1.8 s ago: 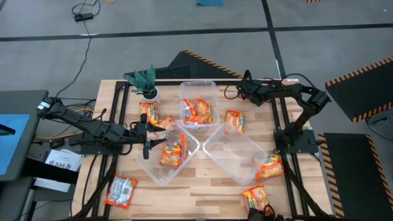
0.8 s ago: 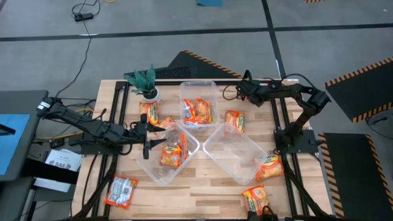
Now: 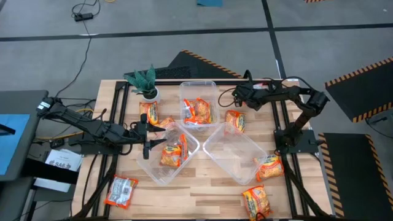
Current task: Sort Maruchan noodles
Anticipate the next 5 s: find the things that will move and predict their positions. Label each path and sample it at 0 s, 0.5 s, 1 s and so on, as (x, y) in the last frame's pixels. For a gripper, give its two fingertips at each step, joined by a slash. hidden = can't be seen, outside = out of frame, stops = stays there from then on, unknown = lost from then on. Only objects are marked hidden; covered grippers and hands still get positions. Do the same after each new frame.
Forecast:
orange noodle packet with white label: (251, 95) (250, 95) (245, 101) (243, 103) (241, 100) (239, 96) (229, 104) (229, 143) (236, 153) stops
robot's right gripper: (249, 98)/(249, 98) (249, 100)/(249, 100) (246, 105)/(247, 105) (244, 109)/(245, 109) (243, 103)/(243, 103) (242, 96)/(242, 96) (232, 99)/(232, 99) (236, 147)/(236, 147) (238, 149)/(238, 148) (231, 137)/(231, 133) (239, 105)/(245, 103)

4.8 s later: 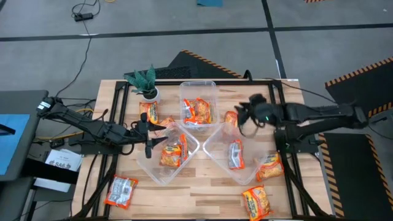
orange noodle packet: (233, 123) (233, 123) (233, 123) (232, 123) (237, 116) (234, 107) (228, 141) (229, 144) (222, 152) stops
robot's left gripper: (167, 128)/(168, 137) (167, 128)/(168, 137) (167, 128)/(168, 137) (167, 128)/(168, 137) (167, 128)/(168, 137) (166, 127)/(168, 136) (166, 127)/(168, 136) (166, 127)/(168, 136) (166, 127)/(168, 136) (160, 123)/(162, 131) (152, 120)/(154, 129)
robot's right gripper: (234, 107)/(239, 104) (238, 111)/(245, 110) (232, 122)/(238, 120) (237, 121)/(237, 121) (240, 111)/(240, 111) (238, 103)/(238, 103) (233, 132)/(233, 132) (233, 138)/(233, 137) (230, 137)/(231, 135) (231, 120)/(232, 119) (222, 118)/(223, 117)

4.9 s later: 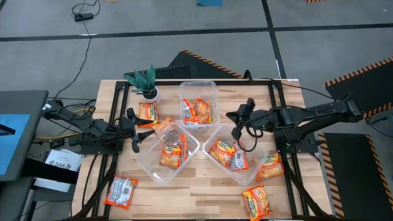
robot's left gripper: (153, 121)/(155, 130) (151, 123)/(152, 132) (151, 122)/(152, 131) (151, 122)/(152, 131) (151, 119)/(153, 126) (141, 110)/(148, 114) (141, 112)/(148, 115) (140, 112)/(147, 114) (144, 116)/(148, 117) (147, 114)/(147, 114) (144, 108)/(144, 108)
robot's right gripper: (227, 115)/(228, 114) (223, 119)/(223, 118) (225, 118)/(225, 117) (225, 118)/(225, 117) (225, 118)/(225, 117) (225, 118)/(225, 117) (224, 119)/(224, 118) stops

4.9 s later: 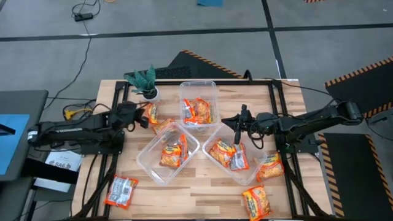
orange noodle packet: (149, 113) (149, 116) (149, 118) (148, 119) (150, 120) (153, 121) (152, 116) (150, 106) (160, 130) (163, 139) (166, 149)
robot's left gripper: (145, 109)/(145, 109) (152, 112)/(152, 112) (150, 113)/(150, 114) (146, 113)/(152, 117) (145, 115)/(152, 119) (147, 120)/(152, 123) (150, 117)/(150, 117) (150, 110)/(150, 110) (159, 129)/(159, 129) (163, 150)/(163, 150) (165, 148)/(165, 150)

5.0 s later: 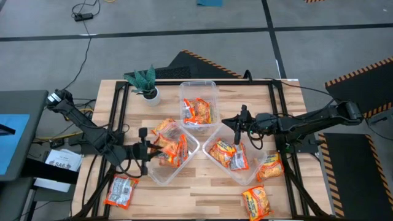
orange noodle packet: (166, 149) (165, 156) (163, 162) (163, 166) stops
robot's left gripper: (165, 148)/(165, 150) (165, 144)/(165, 155) (152, 121)/(157, 129) (146, 113)/(151, 119) (154, 113)/(157, 121) (151, 111)/(155, 115) (155, 119)/(159, 122) (159, 123)/(163, 126) (161, 124)/(161, 125) (162, 117)/(162, 117) (159, 119)/(160, 120)

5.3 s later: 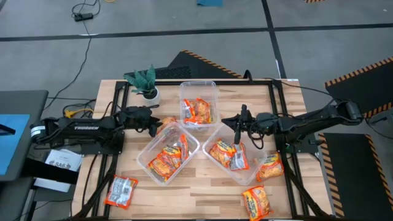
orange noodle packet: (166, 127) (167, 127) (168, 123) (165, 116) (166, 120) (170, 142) (174, 146) (172, 146) stops
robot's left gripper: (161, 120)/(163, 123) (160, 121)/(164, 126) (164, 121)/(164, 121) (160, 113)/(160, 113) (156, 120)/(156, 120) (162, 137)/(162, 137) (170, 137)/(170, 141) (168, 131)/(170, 141) (164, 124)/(166, 133) (162, 130)/(162, 139) (162, 130)/(162, 139)
robot's right gripper: (221, 121)/(222, 120) (221, 121)/(222, 120) (221, 121)/(222, 120) (221, 121)/(222, 120) (221, 121)/(222, 120) (221, 121)/(222, 120) (221, 121)/(222, 120) (221, 120)/(221, 119) (222, 151)/(221, 147) (245, 180)/(246, 175) (266, 190)/(270, 186)

